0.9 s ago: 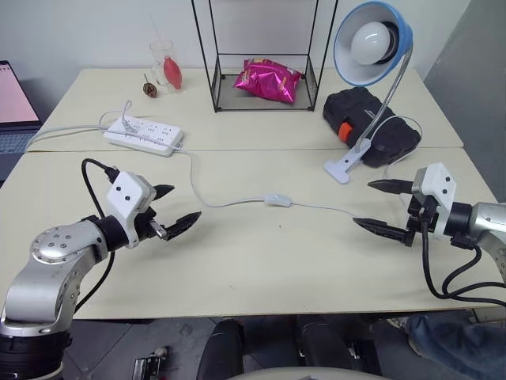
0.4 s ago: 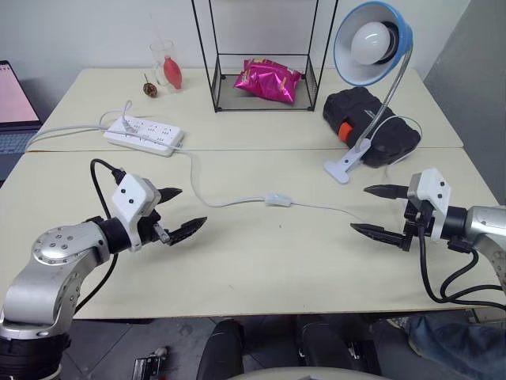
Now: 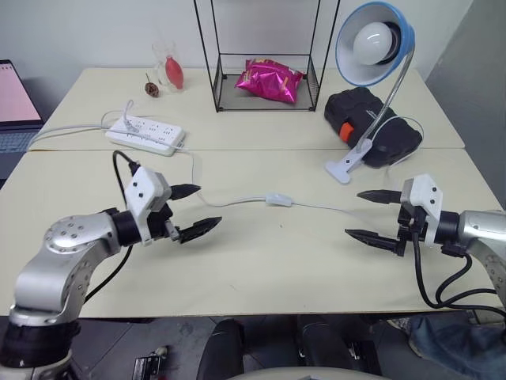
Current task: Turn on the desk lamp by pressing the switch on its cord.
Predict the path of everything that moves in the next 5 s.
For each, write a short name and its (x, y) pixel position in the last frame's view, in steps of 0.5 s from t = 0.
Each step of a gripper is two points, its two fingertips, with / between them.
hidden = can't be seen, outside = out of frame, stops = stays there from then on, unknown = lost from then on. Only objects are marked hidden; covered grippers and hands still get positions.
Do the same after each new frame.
white inline cord switch: (279, 200) (280, 200) (280, 200) (280, 199) (282, 200) (286, 201) (297, 180) (298, 175) stops
left gripper: (201, 187)/(222, 217) (236, 184)/(250, 212) (259, 183)/(269, 206) (272, 188)/(281, 208) (274, 194)/(281, 207) (278, 194)/(284, 207) (289, 178)/(298, 189) (289, 174)/(299, 185) stops
right gripper: (357, 195)/(345, 230) (341, 202)/(326, 234) (332, 210)/(314, 241) (332, 212)/(312, 243) (333, 212)/(312, 242) (335, 213)/(312, 238) (301, 198)/(300, 203) (296, 173)/(298, 182) (291, 168)/(294, 179) (291, 172)/(293, 179) (291, 173)/(293, 180)

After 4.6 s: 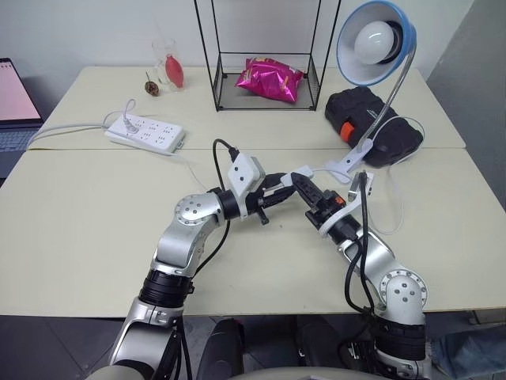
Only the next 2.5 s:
white inline cord switch: (297, 176) (297, 175) (297, 174) (285, 187) (284, 204) (283, 201)
left gripper: (289, 174)/(298, 186) (289, 174)/(298, 186) (289, 173)/(298, 185) (278, 184)/(286, 195) (277, 199)/(284, 211) (274, 193)/(285, 214)
right gripper: (292, 173)/(293, 179) (291, 174)/(293, 180) (291, 175)/(293, 182) (319, 203)/(296, 218) (336, 196)/(315, 226) (339, 198)/(320, 229)

